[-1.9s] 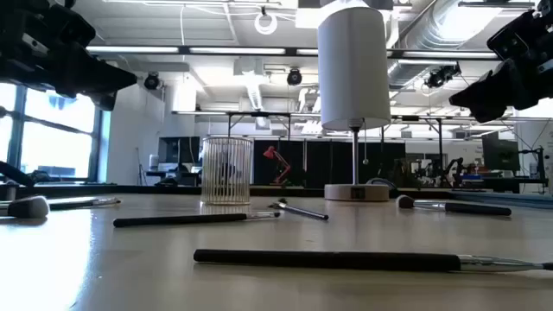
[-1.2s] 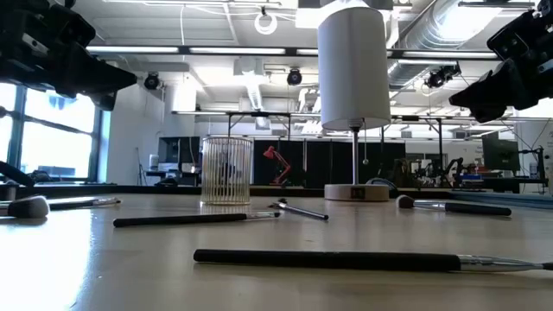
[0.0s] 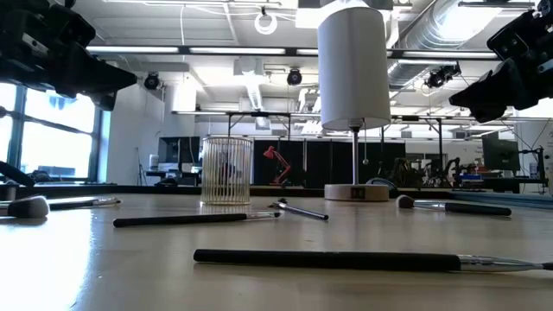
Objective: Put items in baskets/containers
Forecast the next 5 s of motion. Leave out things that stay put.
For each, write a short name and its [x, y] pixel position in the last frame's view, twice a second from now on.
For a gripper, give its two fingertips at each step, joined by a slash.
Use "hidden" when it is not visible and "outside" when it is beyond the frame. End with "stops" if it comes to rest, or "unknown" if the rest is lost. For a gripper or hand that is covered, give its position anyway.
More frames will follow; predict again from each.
round-headed powder brush: [454, 206] [454, 206] [454, 206] [454, 206] [454, 206] [454, 206] [454, 206] [454, 207] [453, 207] [453, 207] [443, 201]
robot's right gripper: [453, 101]/[453, 101] [453, 101]/[453, 101] [453, 101]/[453, 101] [453, 101]/[453, 101] [448, 99]/[448, 99] [431, 69]/[431, 69] [374, 94]/[374, 94] [401, 171]/[405, 170] [402, 190]/[409, 187] [410, 210]/[416, 206] [402, 204]/[402, 203]

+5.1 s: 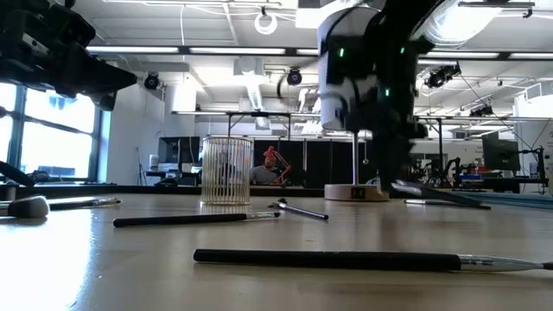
round-headed powder brush: [430, 194] [267, 62] [236, 112] [228, 140] [222, 162] stops
robot's left gripper: [135, 79]/[135, 79] [135, 79]/[135, 79] [135, 79]/[135, 79] [135, 79]/[135, 79] [135, 79]/[135, 79] [135, 71]/[135, 71] [157, 60]/[157, 60] [102, 124]/[103, 124] [101, 171]/[116, 171] [115, 190]/[129, 191] [108, 202]/[122, 204]
robot's right gripper: [383, 181]/[383, 181] [259, 33]/[259, 33] [235, 79]/[235, 79] [231, 93]/[236, 94] [258, 49]/[261, 52] [358, 94]/[358, 95] [424, 163]/[424, 163] [422, 140]/[422, 140] [421, 126]/[421, 126] stops

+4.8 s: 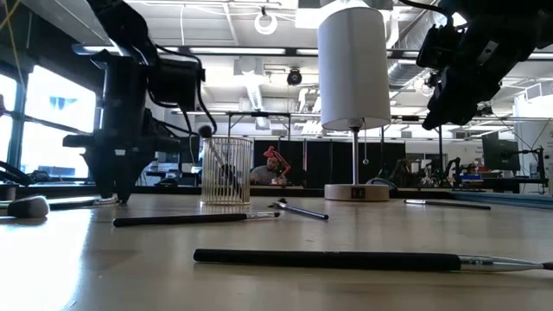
thin black eye brush: [62, 203] [62, 203] [66, 203] [80, 185] [111, 166] [169, 148] [227, 130] [234, 142] [229, 161] stops
robot's left gripper: [106, 201]/[121, 204] [109, 202]/[124, 205] [116, 202]/[123, 204] [121, 197]/[121, 197] [193, 91]/[193, 91] [228, 58]/[228, 58] [246, 82]/[246, 82] [252, 102]/[256, 101] [252, 81]/[261, 78] [207, 66]/[214, 62] [122, 99]/[121, 95]
robot's right gripper: [426, 126]/[426, 126] [424, 127]/[424, 127] [424, 127]/[424, 127] [424, 127]/[424, 127] [424, 126]/[424, 126] [421, 124]/[421, 124] [421, 124]/[421, 124] [421, 124]/[421, 124] [420, 123]/[420, 123] [416, 122]/[416, 122] [413, 120]/[413, 120]

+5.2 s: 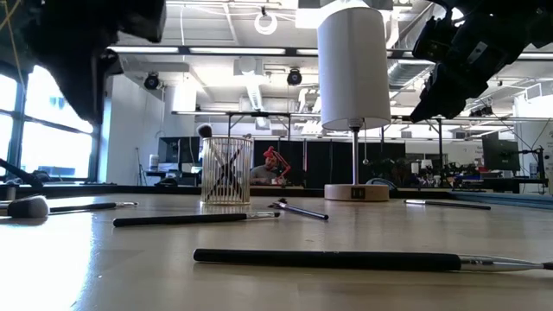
large fluffy blush brush: [22, 208] [22, 208] [27, 194] [34, 171] [104, 101] [212, 58] [257, 90] [255, 114] [245, 108] [237, 136] [231, 161]
slim black fine-tipped brush: [67, 208] [67, 208] [73, 209] [83, 210] [90, 210] stops
robot's left gripper: [98, 126]/[92, 121] [56, 170]/[45, 168] [31, 220]/[14, 224] [52, 210]/[51, 211] [192, 65]/[192, 64] [234, 33]/[235, 33] [272, 71]/[272, 71] [262, 68]/[262, 68] [251, 79]/[252, 79] [249, 91]/[253, 89] [252, 60]/[258, 55]

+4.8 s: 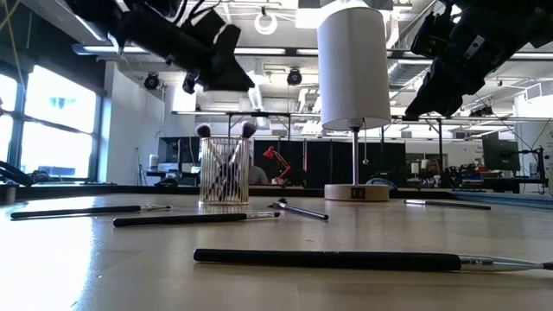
robot's left gripper: [250, 86]/[255, 83] [232, 45]/[234, 43] [129, 84]/[129, 84] [69, 153]/[69, 153] [110, 130]/[110, 130] [120, 126]/[120, 126] [120, 125]/[120, 125] [120, 126]/[120, 126] [121, 125]/[121, 125] [142, 115]/[142, 115] [143, 115]/[143, 115]
robot's right gripper: [408, 114]/[408, 114] [401, 116]/[401, 116] [399, 115]/[399, 115] [398, 112]/[398, 112] [448, 121]/[448, 121] outside outside outside [391, 187]/[391, 187] [268, 90]/[268, 90] [258, 40]/[258, 40]

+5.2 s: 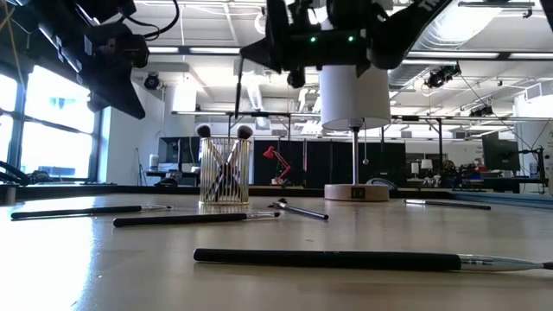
black brush with long silver ferrule: [239, 86] [236, 131] [226, 164] stops
robot's left gripper: [144, 115]/[144, 115] [143, 116]/[143, 116] [144, 118]/[145, 117] [157, 110]/[160, 103] [149, 108]/[151, 102] [151, 128]/[152, 126] [154, 167]/[155, 166] [164, 189]/[171, 187] [163, 212]/[170, 212] [174, 212]/[177, 212] [171, 177]/[171, 177]
robot's right gripper: [244, 53]/[244, 53] [231, 98]/[232, 99] [245, 82]/[251, 87] [347, 88]/[348, 90] [465, 123]/[466, 124] [531, 166]/[531, 166] [542, 182]/[542, 182] [532, 180]/[532, 180] [526, 177]/[527, 177] [525, 177]/[525, 177] [511, 172]/[511, 173]

